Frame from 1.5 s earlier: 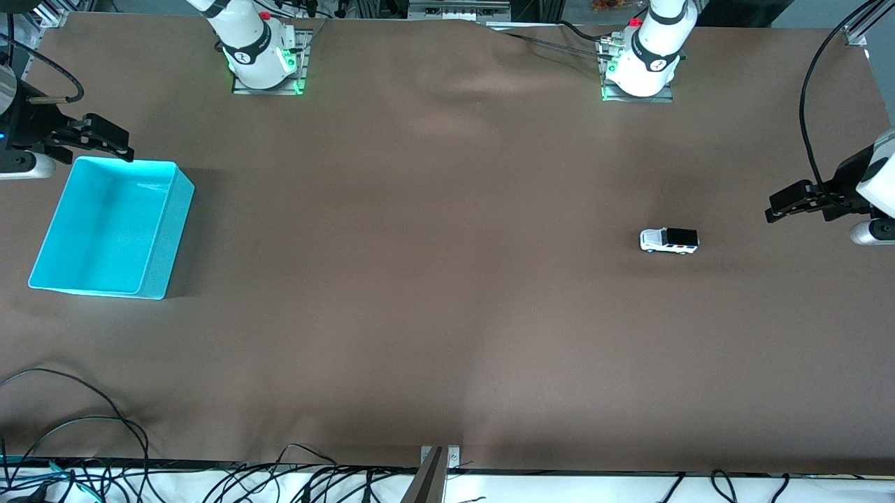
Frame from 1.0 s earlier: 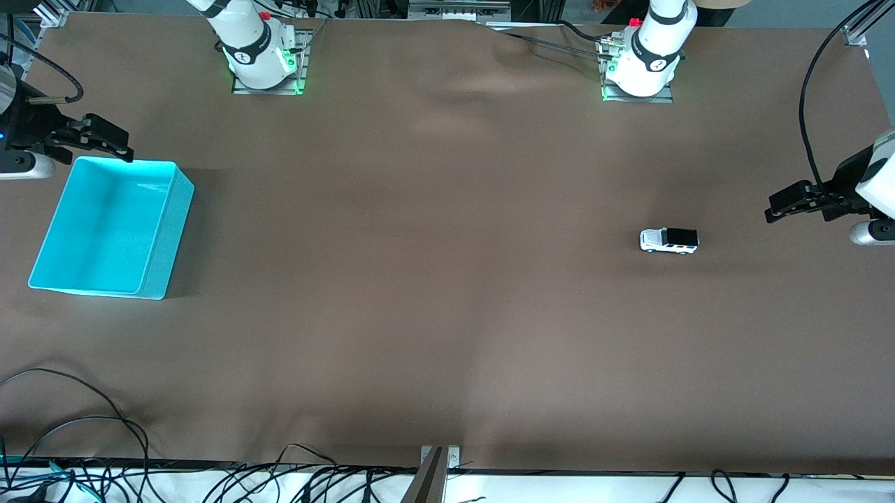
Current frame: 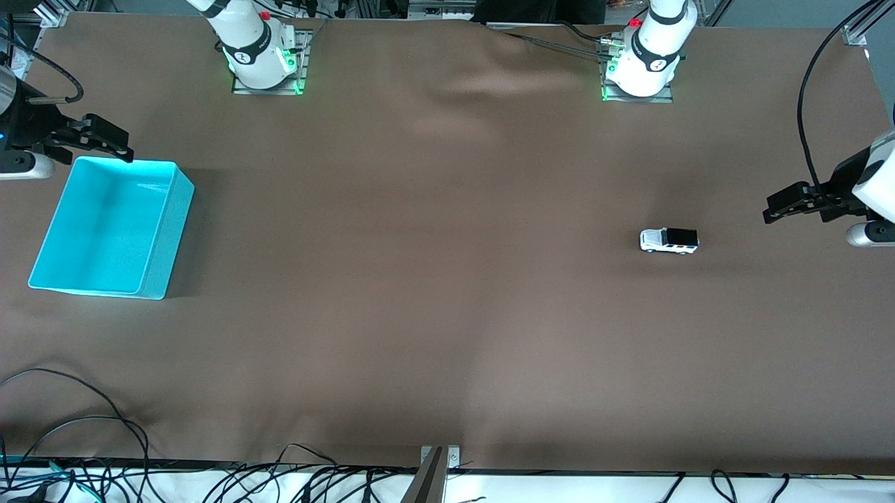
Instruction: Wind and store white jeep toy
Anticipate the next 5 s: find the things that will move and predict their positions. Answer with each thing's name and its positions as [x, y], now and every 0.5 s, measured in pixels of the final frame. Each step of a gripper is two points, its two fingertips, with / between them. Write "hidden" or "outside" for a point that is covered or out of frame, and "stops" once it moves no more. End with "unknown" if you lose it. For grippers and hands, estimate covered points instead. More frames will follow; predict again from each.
white toy jeep with black roof: [668, 240] [668, 240] [668, 240] [668, 240] [668, 240] [668, 240] [668, 240] [668, 241] [658, 243] [613, 242] [585, 241]
robot's left gripper: [768, 217]/[820, 216] [764, 228]/[811, 214] [748, 248]/[773, 209] [717, 259]/[723, 217] [697, 263]/[693, 225] [683, 257]/[678, 221] [679, 256]/[675, 221] [673, 252]/[671, 226] [669, 256]/[666, 237] [619, 253]/[617, 234] [584, 249]/[583, 230]

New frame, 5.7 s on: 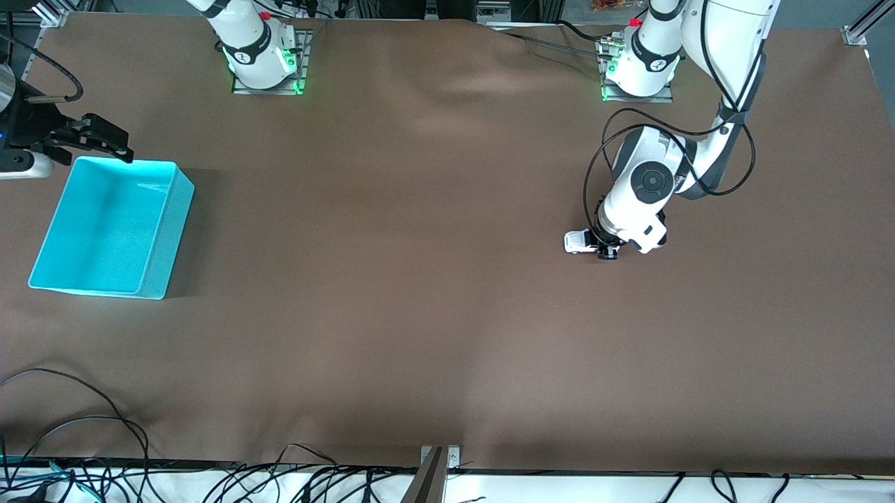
white toy jeep with black roof: [593, 243] [622, 248] [650, 251] [676, 253] [701, 254] [670, 251] [640, 248] [586, 245] [516, 242] [427, 239] [340, 236]
robot's left gripper: [597, 251]/[595, 233] [628, 257]/[626, 239] [660, 261]/[659, 243] [695, 263]/[694, 244] [706, 264]/[705, 243] [732, 270]/[731, 234] [769, 268]/[774, 229] [801, 271]/[825, 232] [819, 257]/[866, 232] [819, 241]/[873, 232] [793, 230]/[850, 234]

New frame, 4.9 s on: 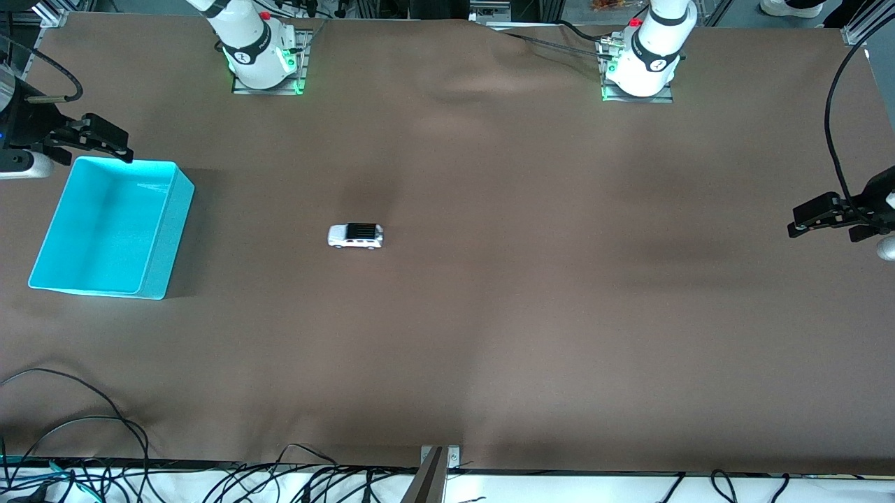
white toy jeep with black roof: [355, 236] [277, 233] [220, 232] [208, 232] stops
robot's right gripper: [72, 160]/[128, 157] [72, 160]/[128, 157] [72, 160]/[128, 157] [72, 160]/[128, 157] [72, 160]/[128, 157] [72, 158]/[128, 156] [66, 157]/[121, 157] [94, 174]/[145, 174] [133, 197]/[178, 197] [155, 206]/[196, 207] [163, 210]/[201, 213]

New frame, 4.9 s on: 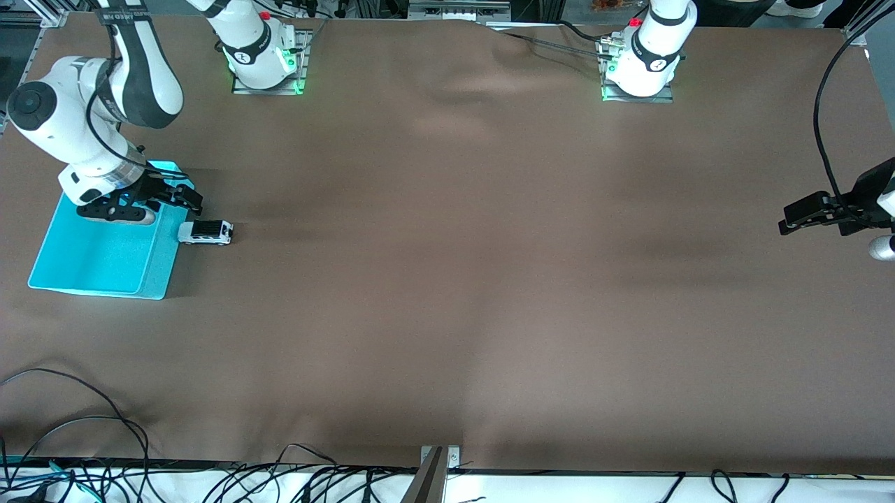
white toy jeep with black roof: [206, 232] [206, 232] [206, 232] [206, 232] [206, 232] [206, 232] [206, 232] [207, 236] [206, 231] [197, 217] [169, 213]
robot's right gripper: [160, 210]/[198, 212] [172, 208]/[207, 215] [181, 208]/[205, 230] [192, 210]/[207, 238] [195, 215]/[204, 245] [202, 217]/[209, 247] [208, 221]/[215, 250] [210, 231]/[213, 247] [209, 224]/[214, 240] [198, 210]/[206, 226] [171, 205]/[184, 219]

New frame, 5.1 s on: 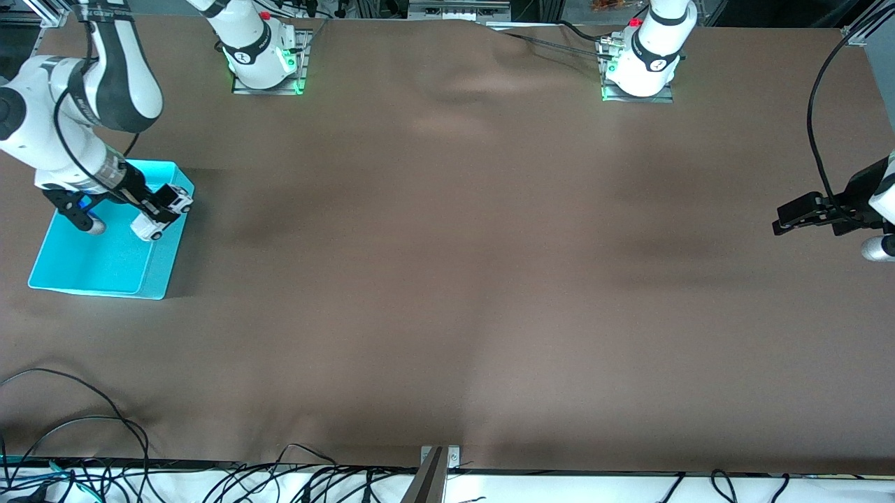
white toy jeep with black roof: [162, 212] [109, 200] [96, 211] [103, 217] stops
robot's right gripper: [159, 205]/[173, 218] [107, 193]/[124, 203] [92, 206]/[111, 213] [99, 211]/[117, 218] [104, 210]/[128, 219] [85, 206]/[119, 218] [58, 202]/[95, 215] [44, 194]/[85, 205] [26, 169]/[72, 179] [23, 145]/[72, 151] [67, 137]/[118, 145]

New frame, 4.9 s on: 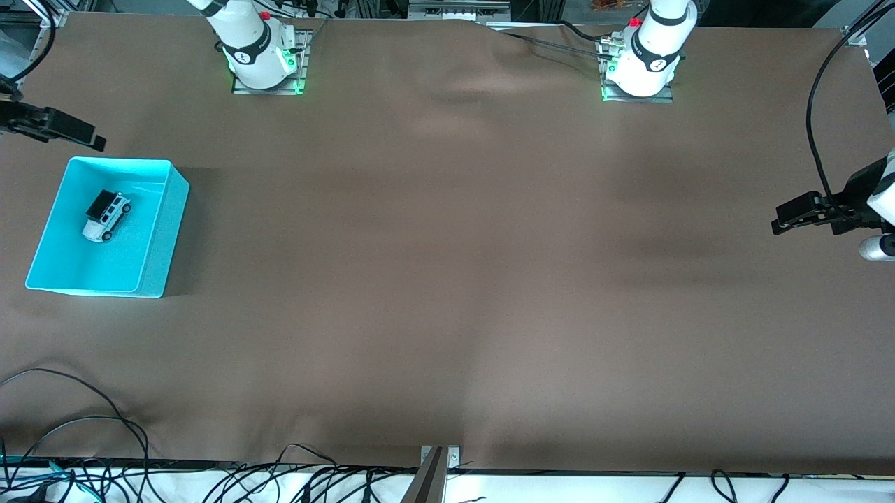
robot's right gripper: [53, 137]/[103, 145] [104, 136]/[157, 143] [113, 147]/[168, 146] [110, 146]/[166, 144] [98, 144]/[154, 145] [85, 144]/[140, 147] stops

